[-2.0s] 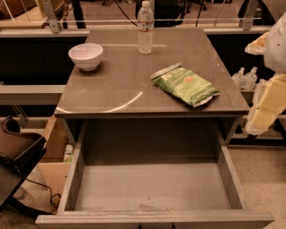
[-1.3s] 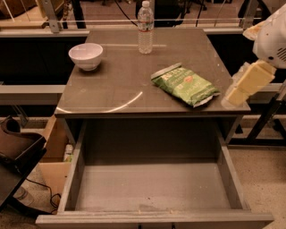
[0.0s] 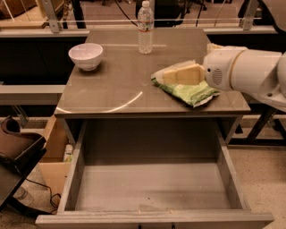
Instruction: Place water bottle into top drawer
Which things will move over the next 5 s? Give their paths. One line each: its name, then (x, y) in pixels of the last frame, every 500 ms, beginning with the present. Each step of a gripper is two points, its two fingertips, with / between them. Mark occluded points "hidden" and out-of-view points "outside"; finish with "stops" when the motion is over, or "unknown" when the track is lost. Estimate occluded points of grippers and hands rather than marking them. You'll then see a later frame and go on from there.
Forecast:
robot gripper: (157, 78)/(207, 47) (157, 58)/(212, 36) (160, 52)/(218, 31) (153, 45)/(207, 29) (146, 39)/(197, 27) (138, 32)/(185, 23) (137, 29)/(181, 14) (137, 29)/(181, 16) (138, 30)/(180, 17) (137, 30)/(179, 17) (137, 28)/(178, 15)

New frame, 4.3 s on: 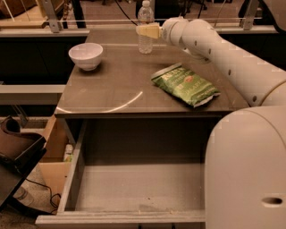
clear plastic water bottle: (145, 29) (145, 29) (145, 29) (145, 29) (145, 29) (146, 28) (145, 28) (145, 28) (145, 28) (152, 19) (158, 10)
robot gripper: (138, 30)/(180, 18) (137, 29)/(178, 16) (136, 27)/(177, 14) (132, 23)/(170, 8) (131, 20)/(164, 7) (135, 17)/(154, 8) (136, 16)/(150, 9) (136, 16)/(149, 9) (136, 16)/(149, 9) (142, 8)/(156, 4) (148, 0)/(163, 0)

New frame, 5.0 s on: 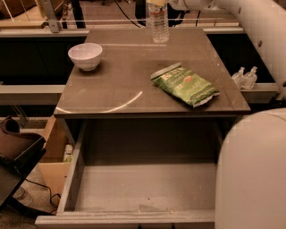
clear plastic water bottle: (158, 10) (166, 6) (173, 18) (180, 36) (190, 51) (203, 66) (203, 76) (199, 85) (200, 101) (203, 121) (199, 136)
robot gripper: (148, 0)/(163, 0) (153, 0)/(171, 0) (158, 7)/(178, 3) (163, 19)/(185, 8) (174, 33)/(198, 19) (188, 48)/(214, 33) (189, 60)/(215, 45) (185, 71)/(212, 55) (189, 88)/(212, 72) (193, 109)/(212, 93) (191, 126)/(206, 108)

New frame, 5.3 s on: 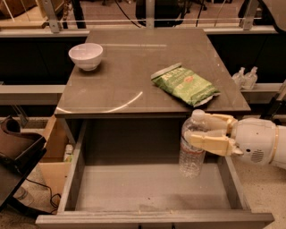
clear plastic water bottle: (194, 144) (190, 150) (186, 156) (183, 159) (182, 159) (178, 161) (175, 165) (173, 167) (172, 169) stops
robot gripper: (186, 136)/(201, 117) (183, 142)/(197, 123) (180, 148)/(193, 130) (177, 154)/(188, 134) (177, 155)/(182, 135) (172, 159)/(178, 138) (168, 165)/(175, 143) (167, 167)/(175, 144) (166, 169)/(174, 147) stops

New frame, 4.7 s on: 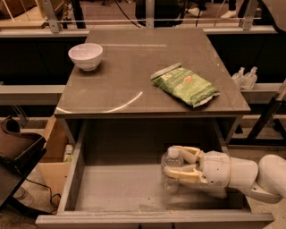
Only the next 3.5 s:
clear plastic water bottle: (172, 170) (172, 171) (173, 171) (174, 169) (175, 161) (169, 166) (158, 178) (152, 177)
robot gripper: (165, 170)/(173, 148) (166, 171)/(174, 149) (168, 172)/(175, 150) (171, 180)/(178, 147) (178, 199)/(188, 139) (174, 188)/(183, 145) (171, 178)/(178, 153) (174, 186)/(182, 148)

